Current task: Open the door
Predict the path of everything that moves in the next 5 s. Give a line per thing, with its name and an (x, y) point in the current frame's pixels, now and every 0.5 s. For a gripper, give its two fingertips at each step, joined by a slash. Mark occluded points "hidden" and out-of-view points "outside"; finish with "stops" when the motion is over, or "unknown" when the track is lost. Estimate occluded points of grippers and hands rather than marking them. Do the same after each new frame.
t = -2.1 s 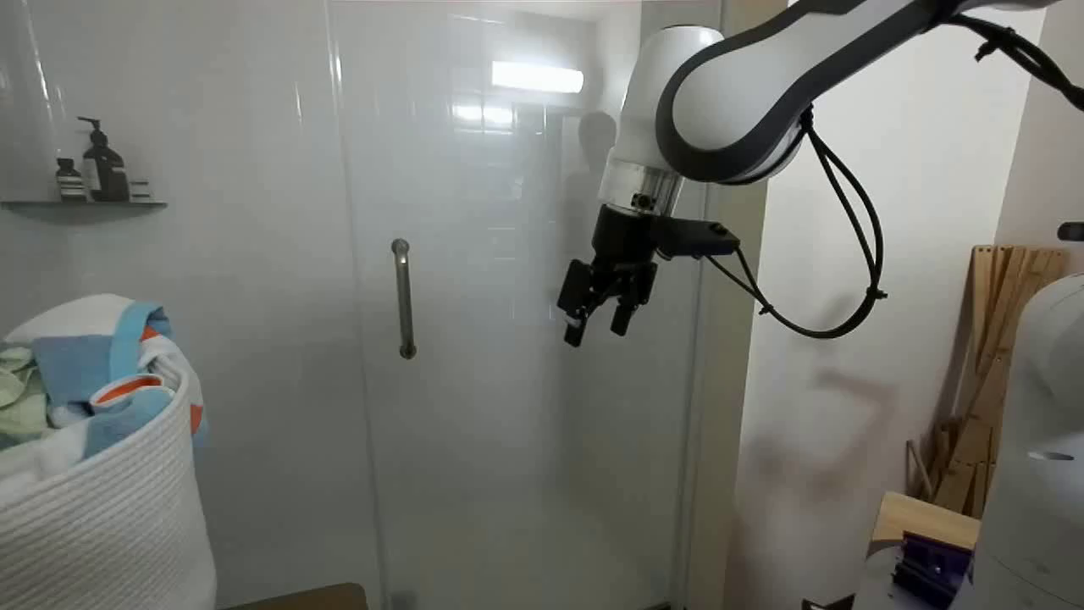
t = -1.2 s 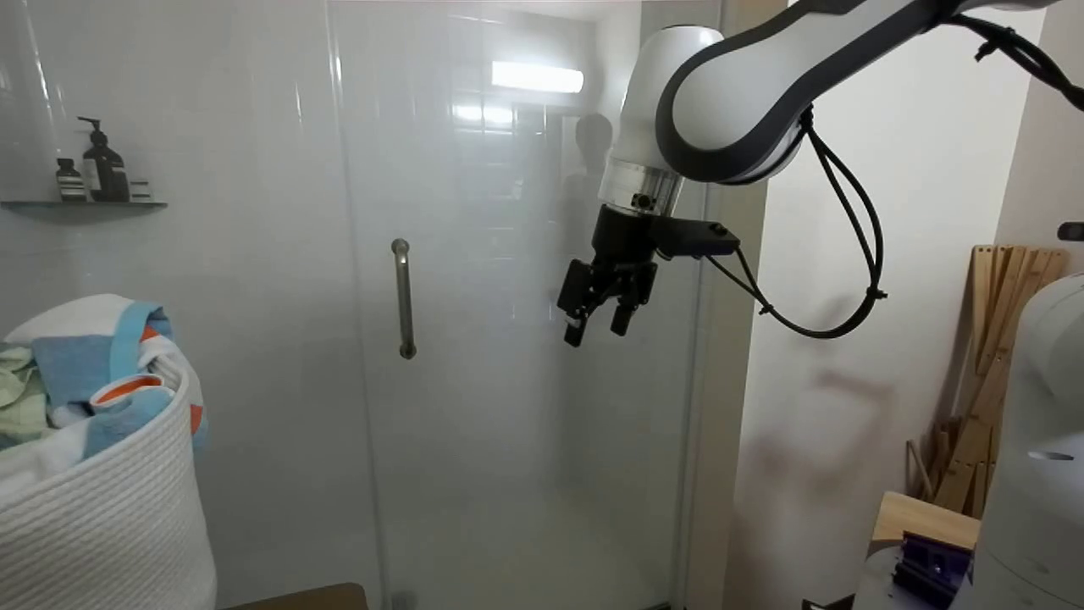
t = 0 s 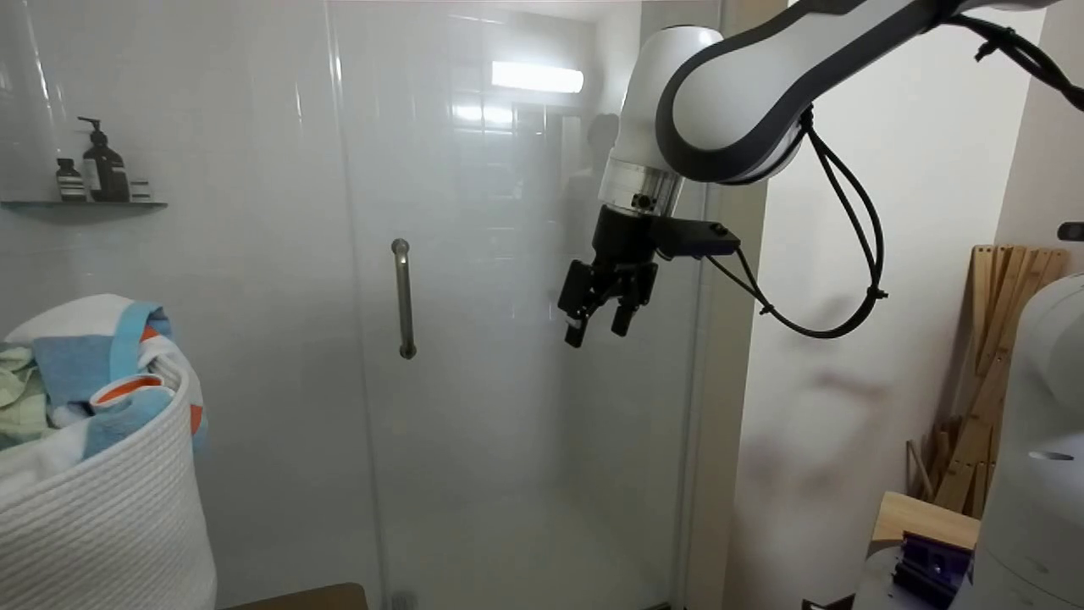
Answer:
gripper: (617, 334)/(574, 344) (617, 334)/(574, 344) (617, 334)/(574, 344) (583, 312)/(539, 322) (538, 295)/(493, 305) (535, 293)/(490, 303) (519, 263)/(477, 280) (479, 261)/(438, 280) (454, 291)/(412, 312) stops

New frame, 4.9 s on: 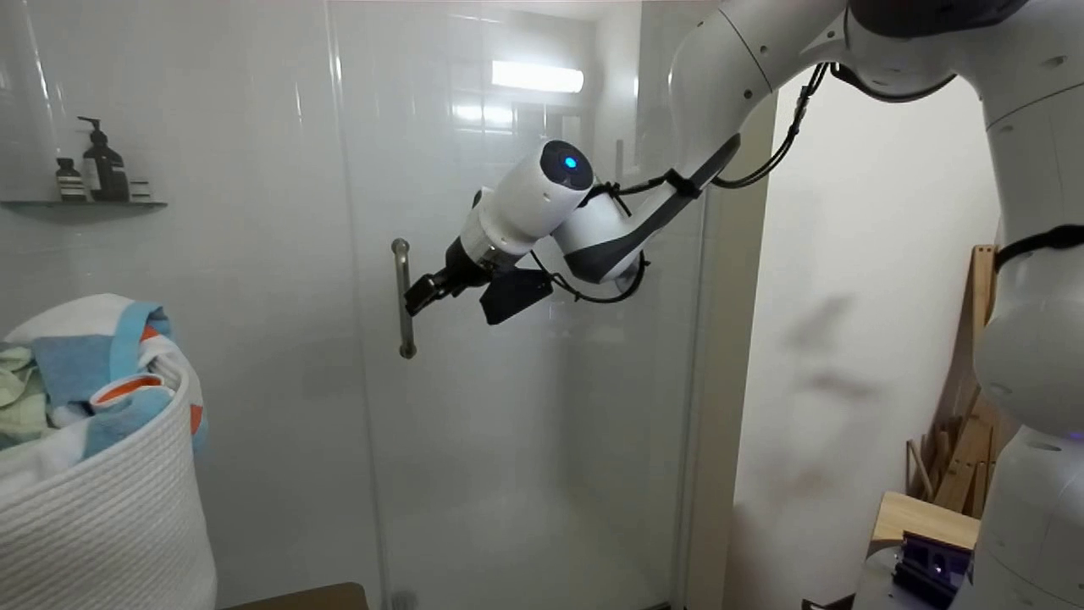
gripper: (451, 293)/(412, 309) (482, 287)/(449, 304) (474, 259)/(441, 277) (460, 302)/(426, 313) (449, 323)/(414, 329) (448, 325)/(412, 331) (453, 313)/(418, 321) (451, 300)/(416, 304) (456, 306)/(423, 311) (430, 325)/(396, 328) (411, 324)/(379, 327)

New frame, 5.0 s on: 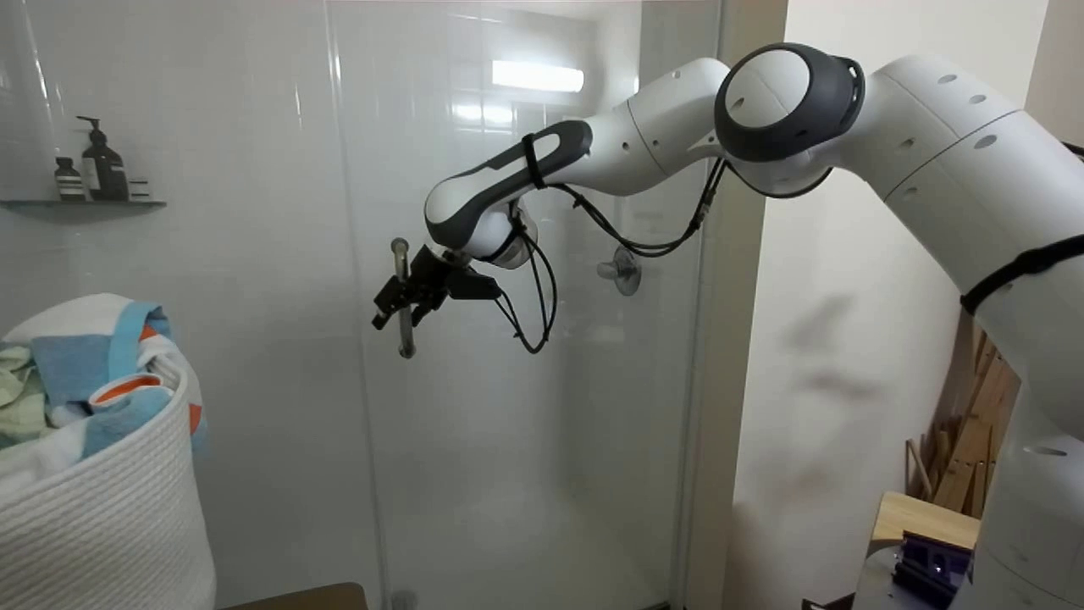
gripper: (411, 324)/(379, 327) (408, 324)/(377, 325) (397, 278)/(367, 277) (406, 278)/(384, 275) (409, 333)/(389, 331) (402, 339)/(379, 339) stops

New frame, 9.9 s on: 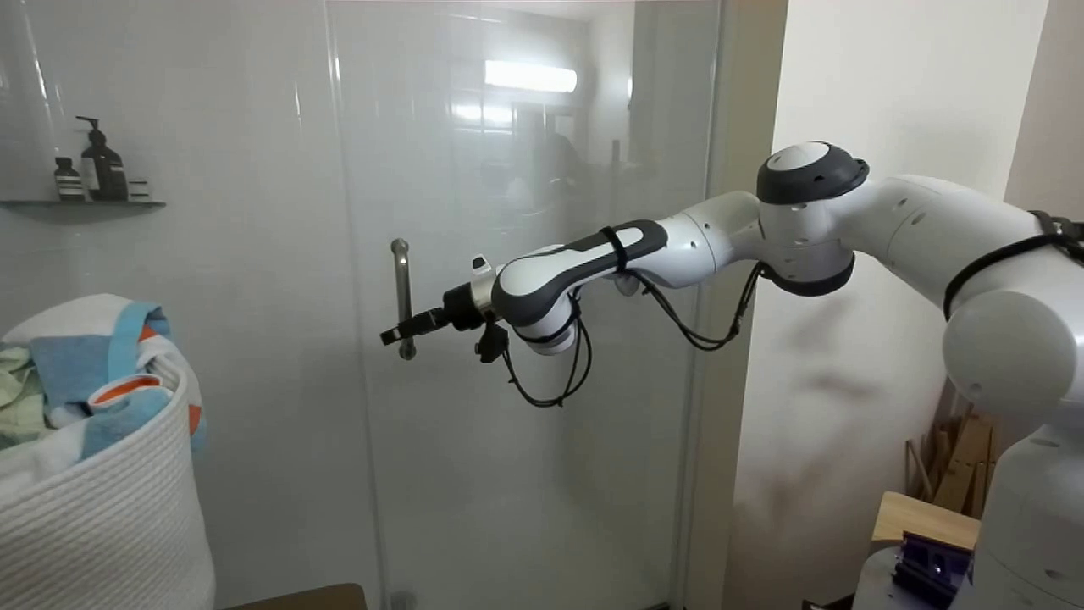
gripper: (406, 332)/(385, 338) (394, 334)/(374, 335) (392, 339)/(374, 334) (391, 340)/(373, 334) (391, 341)/(374, 335) (389, 354)/(374, 348) (401, 367)/(392, 360) (415, 377)/(413, 368) (421, 381)/(421, 371) (421, 382)/(420, 372) (428, 384)/(421, 381)

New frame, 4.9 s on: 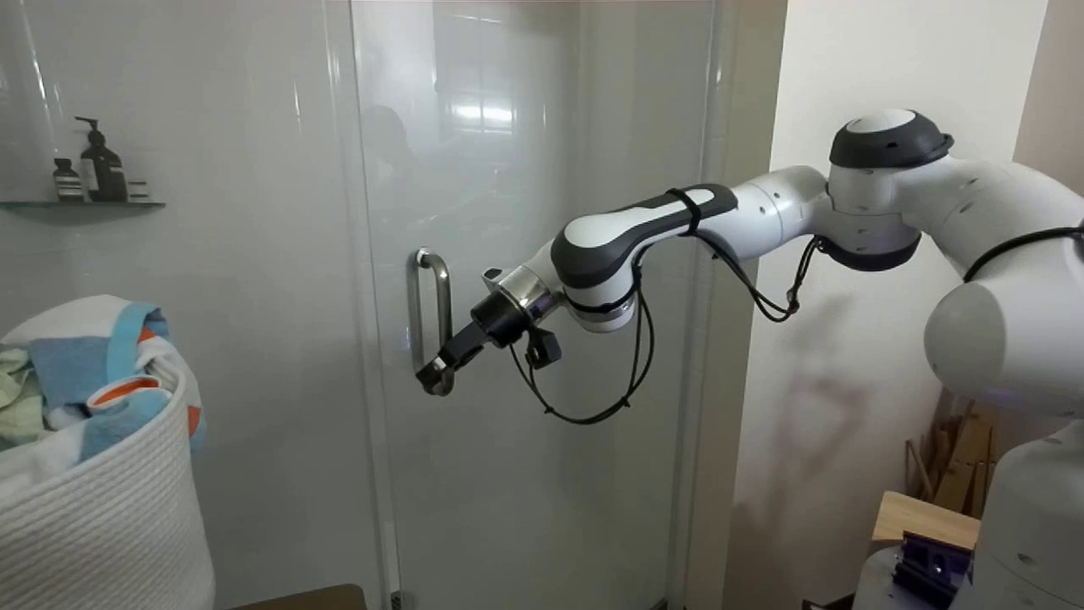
glass shower door with metal handle: (537, 300) (539, 300) (540, 300) (549, 300) (558, 300) (563, 300) stops
gripper: (427, 384)/(421, 380) (434, 386)/(425, 387) (439, 389)/(432, 391) (451, 395)/(447, 398) (480, 408)/(485, 412) (497, 413)/(506, 417) (496, 412)/(505, 416) (497, 413)/(506, 417) (497, 412)/(507, 417) (503, 409)/(512, 419) (528, 371)/(526, 374)

